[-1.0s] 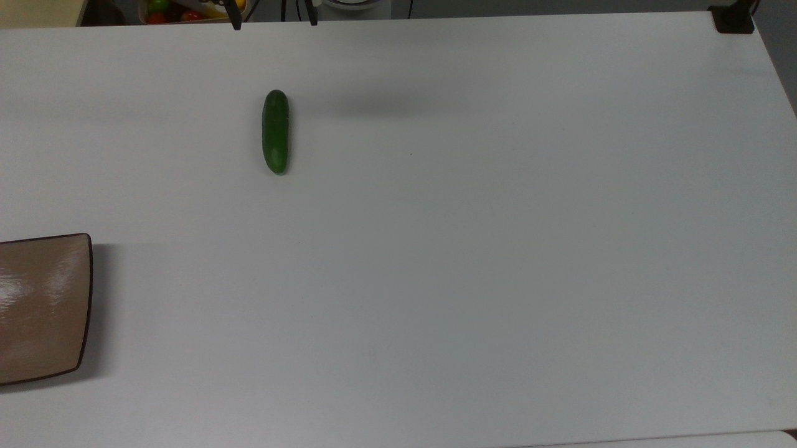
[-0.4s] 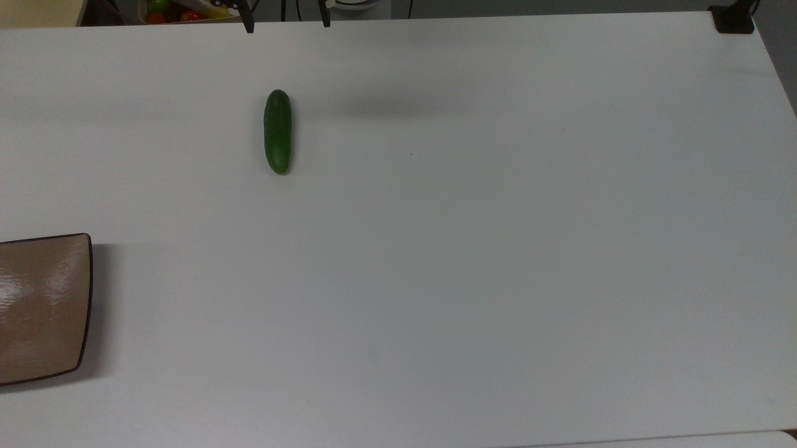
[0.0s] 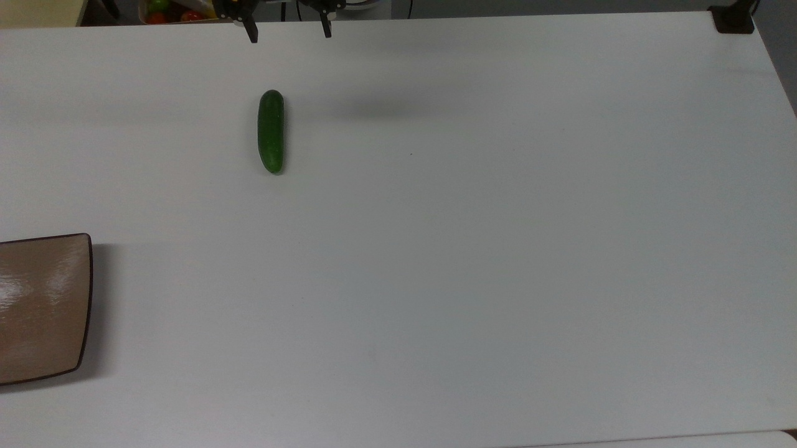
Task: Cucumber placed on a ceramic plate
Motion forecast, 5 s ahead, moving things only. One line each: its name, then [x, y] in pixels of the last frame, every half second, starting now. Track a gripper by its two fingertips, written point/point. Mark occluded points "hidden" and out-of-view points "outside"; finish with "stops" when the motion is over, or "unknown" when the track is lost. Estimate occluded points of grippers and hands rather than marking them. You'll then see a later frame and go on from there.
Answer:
green cucumber: [271, 131] [275, 132] [275, 132] [273, 131] [273, 131] [273, 131] [272, 131] [264, 125] [235, 92] [223, 79] [171, 107]
gripper: [257, 35]/[324, 30] [255, 51]/[317, 47] [246, 66]/[302, 58] [251, 104]/[304, 96] [246, 132]/[297, 127] [251, 140]/[300, 134] [260, 141]/[293, 137] [258, 137]/[282, 135] [228, 99]/[255, 97] [214, 84]/[243, 82] [168, 106]/[198, 105]

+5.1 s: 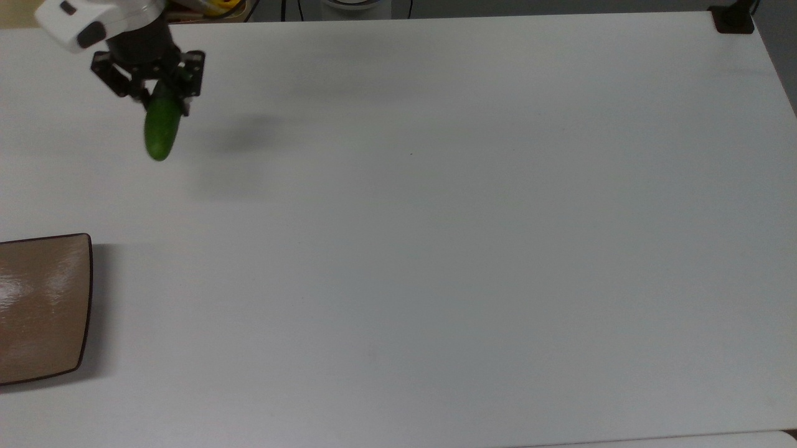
green cucumber: [164, 111] [98, 157] [32, 216] [1, 259] [0, 275] [1, 312] [16, 326] [9, 324] stops
gripper: [159, 112]/[189, 112] [84, 163]/[115, 166] [21, 213]/[54, 219] outside/[13, 269] outside/[7, 286] outside/[17, 293] outside/[18, 285] outside/[26, 206] [69, 81]/[138, 91] outside/[258, 4] [268, 11]/[334, 11]

